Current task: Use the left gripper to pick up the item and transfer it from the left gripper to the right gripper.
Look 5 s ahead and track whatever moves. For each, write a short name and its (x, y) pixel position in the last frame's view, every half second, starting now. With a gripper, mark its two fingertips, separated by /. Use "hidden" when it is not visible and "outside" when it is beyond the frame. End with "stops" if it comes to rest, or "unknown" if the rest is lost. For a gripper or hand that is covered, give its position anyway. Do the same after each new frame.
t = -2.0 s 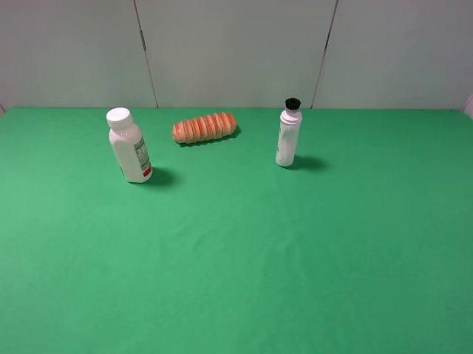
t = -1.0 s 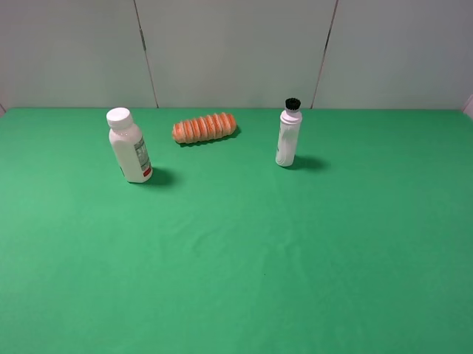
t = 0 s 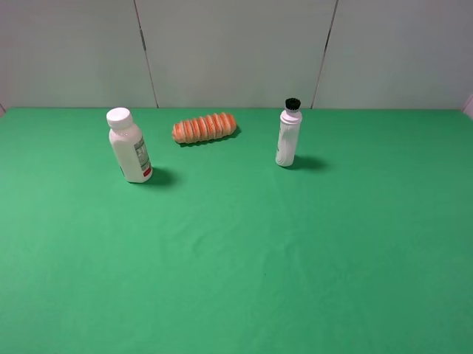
left gripper: outside outside outside (12, 80)/(65, 78) (41, 100)/(111, 99) (70, 122)/(134, 121) (91, 136)/(150, 137) (104, 143)/(156, 145) (107, 143)/(151, 145) (111, 144)/(146, 146) (105, 137)/(140, 139)

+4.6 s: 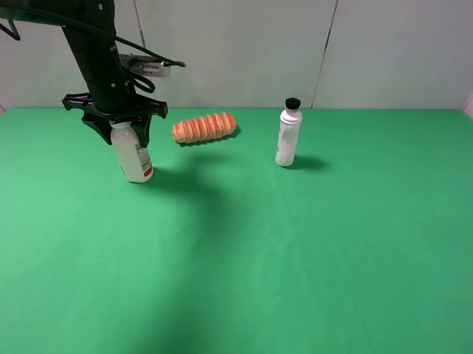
white milk bottle with red label: (132, 148) (126, 141) (120, 134) (128, 125) (153, 115) (178, 105) (213, 86) (254, 85) (295, 103) (300, 105) (300, 107)
left gripper: (112, 144)/(145, 146) (105, 136)/(140, 139) (98, 129)/(134, 131) (105, 122)/(142, 121) (130, 115)/(166, 106) (154, 108)/(189, 92) (188, 92)/(221, 65) (227, 91)/(261, 61) (266, 108)/(303, 78) (270, 109)/(308, 79) (270, 112)/(308, 82)

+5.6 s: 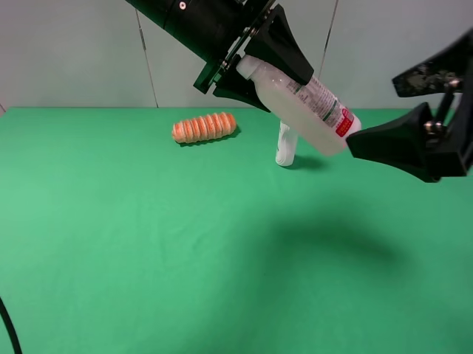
left gripper: (271, 111)/(310, 80) (271, 112)/(310, 81) (271, 113)/(310, 81) (271, 113)/(310, 81) (271, 113)/(310, 81) (273, 110)/(311, 78) (273, 110)/(312, 77) (273, 111)/(324, 61) (273, 111)/(336, 46) (264, 108)/(324, 41) (232, 86)/(288, 21)
right gripper: (349, 146)/(395, 87) (316, 135)/(359, 79) (302, 142)/(342, 88) (290, 147)/(328, 95) (282, 149)/(318, 99) (288, 139)/(309, 110) (289, 139)/(309, 111) (290, 141)/(310, 113) stops

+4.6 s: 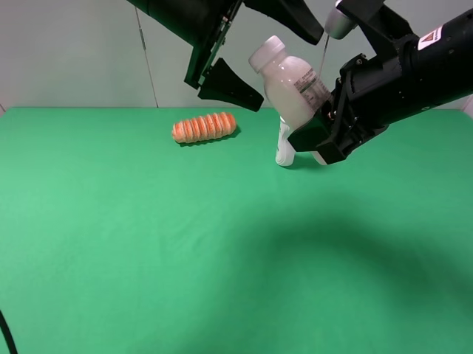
white milk bottle with red label: (303, 103) (303, 103) (303, 103) (303, 103) (303, 103) (303, 103) (303, 103) (306, 103) (309, 105) (339, 119) (365, 151)
left gripper: (260, 107)/(319, 39) (220, 78)/(275, 14) (155, 42)/(202, 2) outside outside outside outside outside outside outside outside
right gripper: (290, 144)/(310, 115) (290, 144)/(310, 115) (290, 144)/(310, 115) (290, 144)/(310, 115) (290, 144)/(310, 115) (290, 144)/(310, 115) (289, 144)/(310, 115) (289, 144)/(312, 116) (290, 144)/(315, 118) (322, 156)/(349, 134) (347, 179)/(377, 164)

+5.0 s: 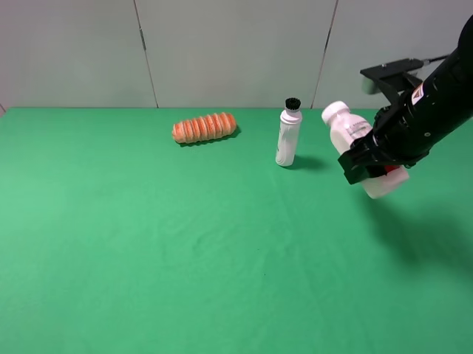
white milk bottle with red label: (365, 151) (383, 173) (379, 182) (374, 191) (372, 201) (372, 206) stops
right gripper: (347, 179)/(377, 164) (366, 196)/(395, 185) (363, 203)/(393, 192) (360, 211)/(391, 198) (354, 216)/(397, 204) (350, 218)/(402, 207) (356, 204)/(411, 193) (377, 177)/(439, 165) (432, 150)/(471, 141) outside outside

